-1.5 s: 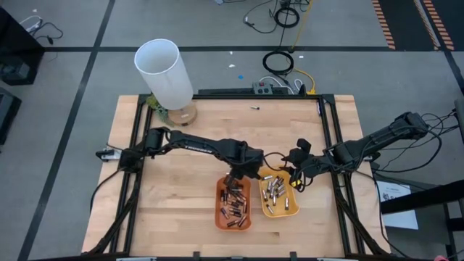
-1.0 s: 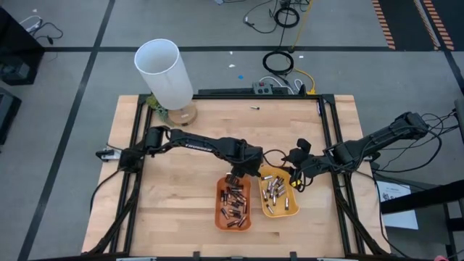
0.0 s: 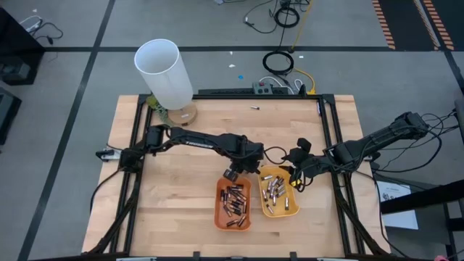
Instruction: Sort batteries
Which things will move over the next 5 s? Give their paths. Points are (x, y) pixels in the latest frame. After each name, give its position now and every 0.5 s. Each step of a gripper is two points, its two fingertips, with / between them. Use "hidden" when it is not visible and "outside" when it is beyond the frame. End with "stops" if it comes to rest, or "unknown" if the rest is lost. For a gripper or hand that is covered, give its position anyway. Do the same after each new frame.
orange tray of batteries: (233, 204) (233, 204) (233, 204) (233, 212) (233, 220) stops
robot's left gripper: (245, 163)/(242, 168) (246, 154)/(242, 158) (247, 156)/(244, 160) (247, 167)/(244, 171) (241, 174)/(238, 178) (241, 177)/(238, 181) (225, 167)/(222, 171) (216, 166)/(213, 171) (215, 176)/(211, 180) (220, 178)/(216, 181) (221, 179)/(217, 182)

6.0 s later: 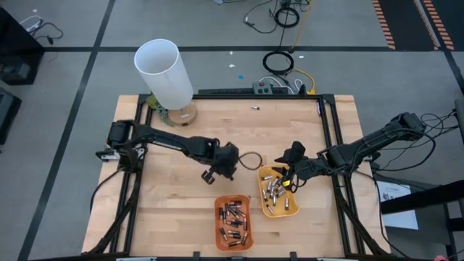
silver battery: hidden (256, 172) (268, 177) hidden hidden (274, 186) (274, 186) hidden hidden hidden hidden
robot's left gripper: (228, 166)/(227, 168) (255, 166)/(254, 168) (275, 179)/(274, 181) (279, 184)/(278, 186) (279, 182)/(276, 188) (262, 170)/(259, 177) (240, 175)/(237, 181) (236, 176)/(233, 182) (231, 173)/(228, 178) (227, 174)/(225, 180) (227, 174)/(225, 180)
robot's right gripper: (272, 168)/(275, 161) (275, 162)/(278, 156) (278, 157)/(282, 151) (280, 158)/(283, 152) (280, 158)/(283, 152) (280, 161)/(283, 155) (272, 174)/(274, 167) (255, 198)/(254, 195) (252, 206)/(252, 206) (249, 204)/(249, 204) (249, 203)/(249, 203)

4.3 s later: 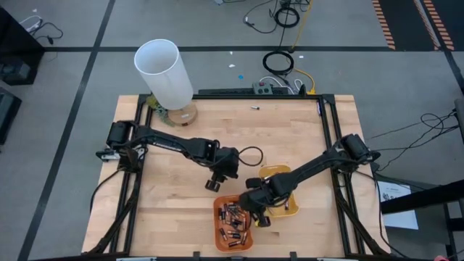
yellow tray of batteries: (278, 191) (277, 191) (294, 189) stops
robot's left gripper: (229, 174)/(227, 179) (226, 175)/(224, 180) (227, 174)/(225, 180) (226, 174)/(224, 180) (226, 171)/(223, 177) (215, 155)/(217, 160) (199, 152)/(202, 157) (197, 152)/(201, 156) (201, 157)/(205, 161) (205, 162)/(208, 166) (209, 163)/(211, 168)
robot's right gripper: (250, 209)/(250, 209) (249, 206)/(249, 206) (247, 199)/(247, 199) (252, 184)/(252, 184) (265, 185)/(265, 185) (265, 190)/(265, 190) (268, 194)/(268, 194) stops

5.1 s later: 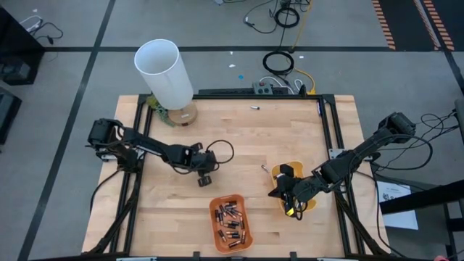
robot's left gripper: (210, 165)/(211, 168) (224, 162)/(225, 164) (258, 166)/(258, 168) (287, 177)/(287, 179) (288, 179)/(288, 181) (289, 176)/(288, 183) (276, 163)/(273, 170) (265, 156)/(263, 163) (269, 161)/(267, 168) (266, 166)/(264, 173) (265, 167)/(264, 173)
robot's right gripper: (269, 195)/(269, 195) (268, 190)/(268, 190) (283, 161)/(283, 161) (289, 158)/(289, 158) (292, 157)/(292, 157) (292, 157)/(292, 157) (292, 160)/(292, 160) stops

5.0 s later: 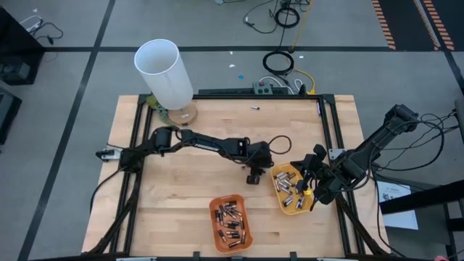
robot's left gripper: (265, 167)/(264, 173) (252, 150)/(253, 156) (226, 145)/(229, 149) (227, 148)/(230, 152) (228, 150)/(231, 154) (228, 150)/(231, 154) (227, 154)/(230, 158) (230, 156)/(230, 156) (247, 156)/(247, 157) (272, 165)/(272, 166) (281, 176)/(281, 177)

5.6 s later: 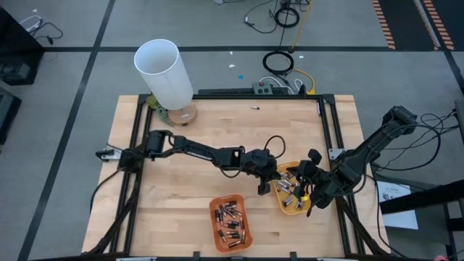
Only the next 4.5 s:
orange tray of batteries: (231, 224) (231, 224) (231, 224) (231, 224) (231, 224) (231, 224) (231, 223) (224, 215) (215, 194) (218, 177)
robot's left gripper: (281, 176)/(281, 177) (280, 174)/(280, 179) (251, 159)/(250, 164) (227, 189)/(226, 194) (229, 191)/(228, 196) (230, 193)/(230, 197) (232, 195)/(232, 199) (230, 192)/(230, 192) (224, 172)/(224, 172) (224, 154)/(224, 154)

